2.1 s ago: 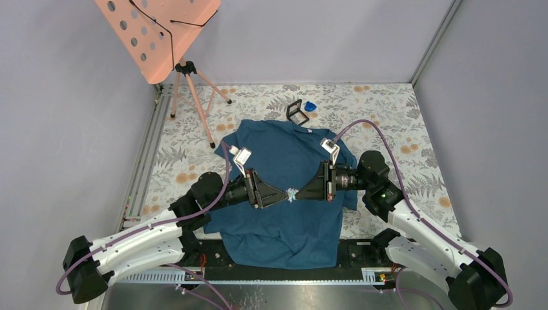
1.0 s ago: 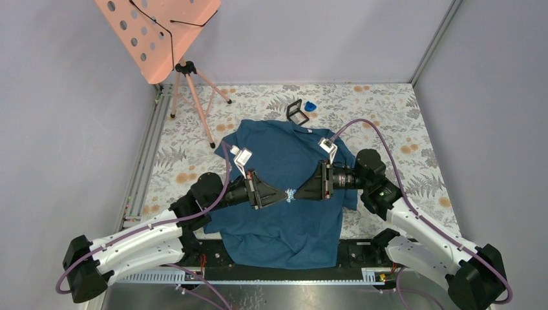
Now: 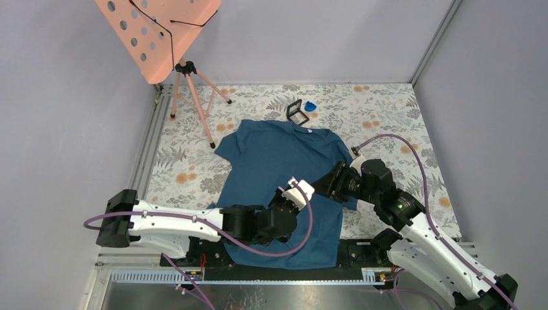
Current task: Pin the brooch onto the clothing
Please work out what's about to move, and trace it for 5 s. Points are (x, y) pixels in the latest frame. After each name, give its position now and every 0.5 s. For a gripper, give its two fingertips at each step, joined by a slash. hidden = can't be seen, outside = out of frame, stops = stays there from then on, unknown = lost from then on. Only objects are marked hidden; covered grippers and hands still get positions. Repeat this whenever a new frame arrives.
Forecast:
small leaf-shaped brooch: hidden hidden hidden hidden hidden (308, 164) (305, 165) (305, 166) (304, 166) (301, 171) (294, 194)
robot's left gripper: (295, 193)/(296, 193) (301, 195)/(301, 195) (305, 195)/(305, 195) (305, 195)/(306, 196) (280, 187)/(303, 205) (282, 176)/(296, 182) (301, 176)/(305, 177) (305, 174)/(307, 175) (306, 172)/(306, 172) (297, 172)/(297, 172) (291, 205)/(291, 205)
robot's right gripper: (309, 186)/(315, 190) (309, 186)/(314, 191) (306, 188)/(310, 192) (307, 190)/(307, 190) (310, 175)/(310, 175) (311, 162)/(311, 162) (309, 163)/(309, 163) (308, 164)/(308, 164) (308, 165)/(308, 165) (314, 177)/(315, 173) (303, 196)/(306, 190)

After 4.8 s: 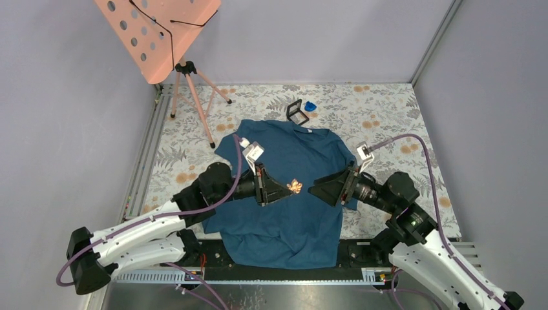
small leaf-shaped brooch: (295, 186) (293, 211) (294, 213) (295, 209) (297, 204) (299, 199) (299, 195) (300, 192) (299, 189) (296, 190) (295, 191)
robot's left gripper: (293, 192)/(293, 192) (289, 215)/(289, 215) (289, 216)/(289, 217) (292, 215)/(292, 215) (293, 215)/(293, 216) (286, 193)/(289, 208) (292, 191)/(296, 198) (297, 194)/(299, 197) stops
robot's right gripper: (308, 188)/(313, 181) (299, 201)/(300, 197) (296, 201)/(296, 198) (297, 206)/(297, 204) (297, 206)/(297, 206) (301, 193)/(301, 193) (303, 186)/(303, 186) (302, 186)/(302, 186) (302, 189)/(303, 184) (298, 191)/(298, 189) (294, 190)/(295, 190)

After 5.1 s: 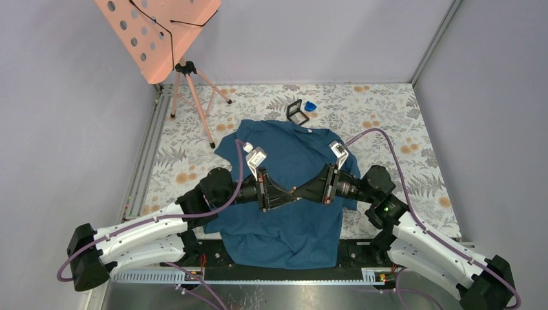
small leaf-shaped brooch: (295, 192) (296, 191) (294, 184) (296, 169) (301, 156) (310, 154) (316, 155) (319, 157) stops
robot's left gripper: (296, 197)/(296, 197) (296, 196)/(296, 196) (293, 188)/(293, 188) (293, 172)/(293, 172) (301, 160)/(301, 160) (311, 158)/(311, 158) (315, 159)/(315, 159) (318, 160)/(319, 160) (319, 165)/(319, 165) stops
robot's right gripper: (293, 192)/(293, 191) (299, 195)/(299, 187) (319, 178)/(332, 179) (331, 172)/(344, 173) (331, 160)/(338, 161) (334, 161)/(337, 161) (332, 160)/(332, 160) (329, 160)/(329, 160) (327, 158)/(327, 158) (324, 158)/(324, 158) (323, 169)/(323, 169)

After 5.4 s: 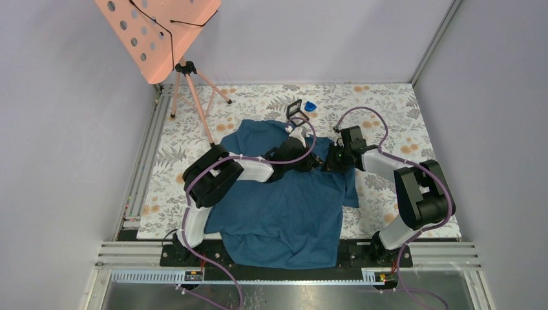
robot's right gripper: (323, 169)/(323, 169) (322, 169)/(322, 169) (325, 157)/(338, 158) (336, 166)/(349, 168) (332, 165)/(343, 167) (326, 158)/(332, 159) (324, 159)/(328, 159) (331, 156)/(337, 157) (331, 162)/(338, 164) (327, 161)/(331, 163) (326, 164)/(328, 165)

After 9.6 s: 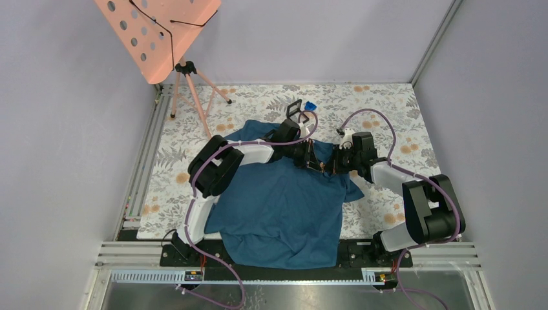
robot's left gripper: (322, 170)/(322, 170) (321, 172)/(322, 172) (321, 173)/(321, 173) (322, 174)/(322, 174) (322, 174)/(322, 174) (322, 173)/(322, 173) (322, 171)/(322, 171) (309, 165)/(324, 166) (271, 144)/(293, 146) (235, 134)/(258, 133) (235, 140)/(256, 138)
robot's right gripper: (324, 168)/(324, 168) (323, 169)/(323, 169) (322, 170)/(322, 170) (323, 171)/(323, 171) (324, 171)/(324, 171) (324, 169)/(324, 169) (321, 165)/(322, 165) (323, 157)/(333, 156) (345, 158)/(363, 161) (356, 176)/(374, 184) (356, 187)/(371, 194)

